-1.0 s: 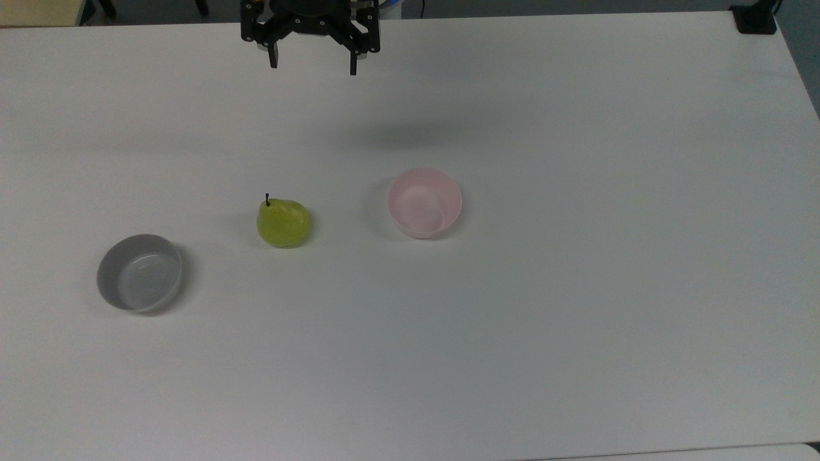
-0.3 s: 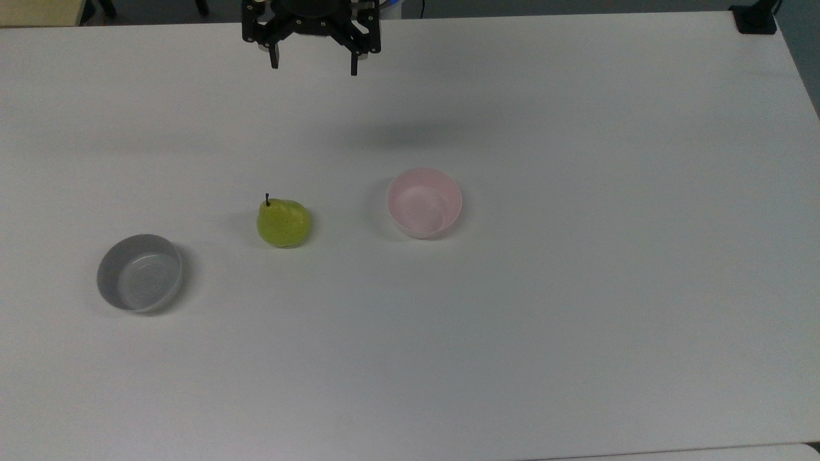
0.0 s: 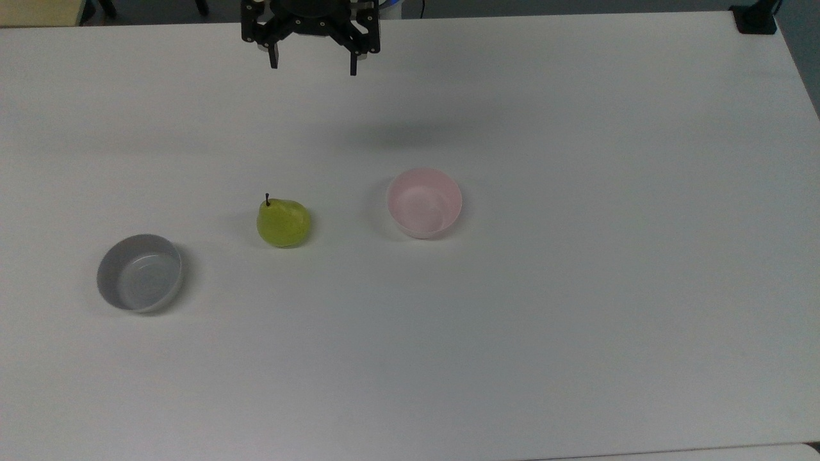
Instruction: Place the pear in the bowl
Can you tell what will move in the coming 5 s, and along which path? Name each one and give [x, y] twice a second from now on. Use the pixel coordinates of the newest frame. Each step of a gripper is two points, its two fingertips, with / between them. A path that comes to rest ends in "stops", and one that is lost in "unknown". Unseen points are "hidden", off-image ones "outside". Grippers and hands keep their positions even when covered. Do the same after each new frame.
green pear: [283, 223] [283, 223] [283, 223] [283, 223] [283, 223] [283, 223] [282, 223] [278, 217] [255, 164] [282, 162] [372, 151]
gripper: [278, 64]/[352, 72] [251, 75]/[324, 83] [240, 152]/[308, 157] [237, 188]/[299, 192] [246, 207]/[305, 209] [250, 216]/[307, 218] [255, 217]/[303, 219] [250, 212]/[300, 214] [225, 158]/[282, 162] [250, 157]/[308, 159] [363, 148]/[418, 146]

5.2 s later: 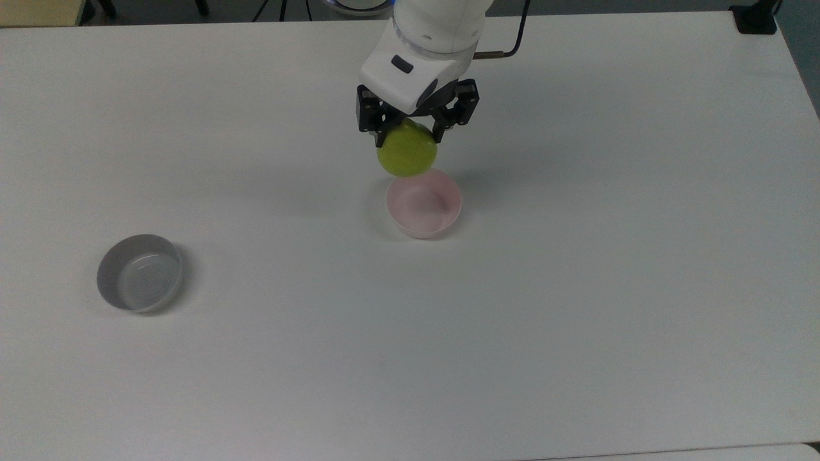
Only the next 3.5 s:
green pear: [406, 147] [420, 145] [422, 170] [423, 188] [421, 195] [416, 201] stops
gripper: [383, 145]/[436, 142] [398, 142]/[450, 138] [401, 173]/[448, 168] [403, 188]/[448, 182] [403, 195]/[449, 188] [399, 194]/[454, 188] [388, 188]/[447, 184] [315, 112]/[385, 119]

